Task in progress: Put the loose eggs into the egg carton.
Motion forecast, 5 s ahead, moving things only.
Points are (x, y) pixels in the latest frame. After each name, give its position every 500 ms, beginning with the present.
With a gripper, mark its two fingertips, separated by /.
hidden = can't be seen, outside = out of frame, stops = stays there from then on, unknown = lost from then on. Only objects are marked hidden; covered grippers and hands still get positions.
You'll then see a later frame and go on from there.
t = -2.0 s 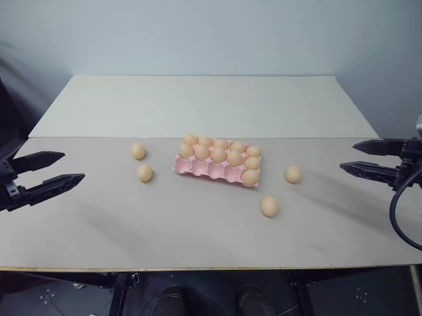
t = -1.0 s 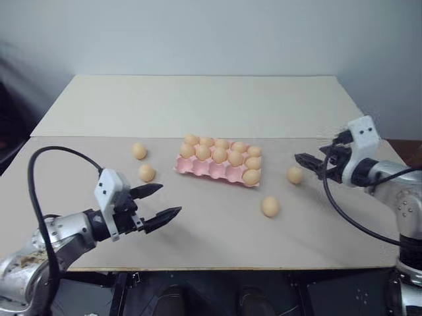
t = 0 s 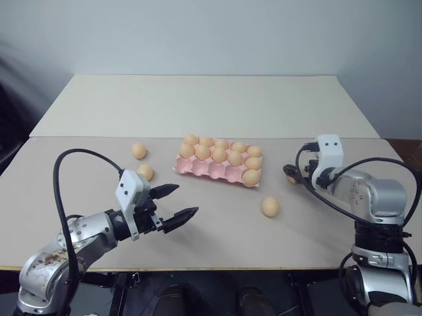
brown egg: (294, 174) (294, 174) (294, 174) (294, 174) (294, 174) (275, 170) (252, 165) (229, 159) (229, 165) (233, 168) (236, 169)
left gripper: (179, 186)/(198, 207) (179, 185)/(198, 207) (178, 185)/(198, 207) (179, 186)/(199, 207) (178, 185)/(198, 206) (175, 183)/(195, 203) (170, 181)/(192, 200) (166, 179)/(189, 197) (166, 180)/(190, 197) (169, 180)/(191, 199) (158, 178)/(177, 199)
right gripper: (312, 162)/(284, 167) (318, 159)/(291, 165) (319, 154)/(294, 161) (313, 157)/(286, 163) (308, 164)/(280, 172) (287, 160)/(262, 168) (262, 157)/(241, 164) (237, 153)/(220, 161) (237, 159)/(220, 165) (241, 152)/(221, 162) (278, 171)/(260, 186)

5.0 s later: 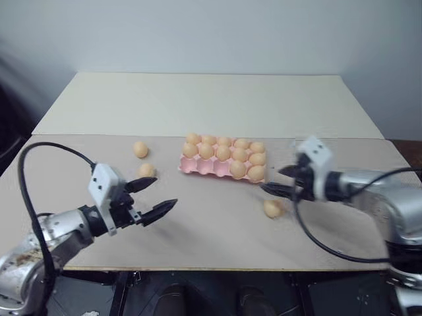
brown egg: (273, 208) (270, 207) (270, 207) (270, 207) (271, 206) (274, 203) (225, 166) (220, 155) (213, 160) (218, 167) (220, 166)
left gripper: (158, 178)/(177, 199) (155, 175)/(172, 198) (162, 176)/(179, 198) (164, 176)/(181, 198) (165, 177)/(182, 200) (164, 178)/(182, 200) (158, 177)/(178, 196) (157, 176)/(180, 194) (159, 176)/(182, 194) (146, 168)/(171, 184) (83, 164)/(117, 173)
right gripper: (278, 171)/(260, 186) (335, 169)/(320, 190) (303, 182)/(285, 198) (281, 193)/(260, 208) (277, 196)/(256, 212) (275, 195)/(257, 206) (229, 158)/(212, 170) (224, 147)/(208, 157) (218, 152)/(202, 161) (218, 144)/(200, 160) (241, 132)/(227, 157)

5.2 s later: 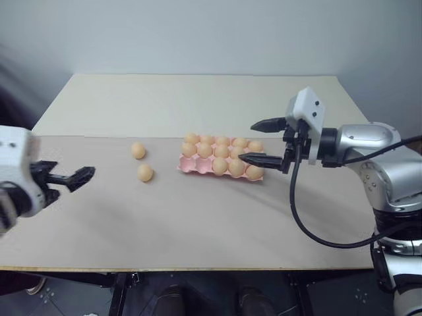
brown egg: (220, 166) (221, 166) (222, 166) (224, 166) (225, 166) (225, 166) (227, 163) (232, 159) (229, 159) (225, 164) (222, 163)
brown egg: (144, 173) (146, 172) (148, 172) (149, 172) (163, 159) (195, 156) (207, 162) stops
left gripper: (57, 163)/(95, 169) (104, 169)/(135, 169) (130, 167)/(159, 168) (139, 168)/(163, 169) (156, 157)/(172, 158) (188, 153)/(205, 154) (199, 160)/(220, 161) (198, 162)/(225, 163) (194, 154)/(223, 156) (169, 137)/(199, 139) (98, 126)/(133, 132)
right gripper: (251, 128)/(238, 156) (252, 128)/(239, 156) (252, 130)/(239, 158) (253, 130)/(239, 158) (256, 129)/(241, 157) (265, 129)/(248, 157) (270, 129)/(252, 157) (271, 129)/(253, 157) (270, 131)/(253, 159) (269, 132)/(253, 160) (273, 135)/(256, 161)

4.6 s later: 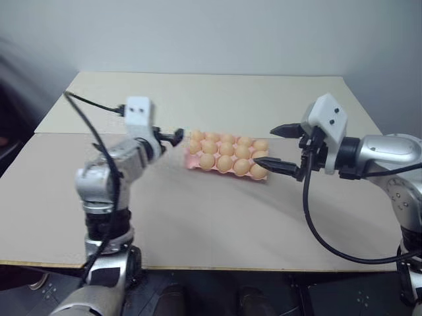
brown egg: hidden (139, 149) (143, 149) (143, 149) (143, 149) (146, 148) (150, 148) (167, 151) (183, 155) (188, 158) (191, 160)
left gripper: (152, 129)/(183, 130) (85, 126)/(121, 132) (100, 149)/(131, 153) (125, 145)/(153, 145) (130, 144)/(158, 144) (137, 145)/(159, 145) (143, 146)/(161, 147) (160, 148)/(178, 151) (176, 151)/(194, 156) (178, 151)/(197, 157) (159, 141)/(181, 150)

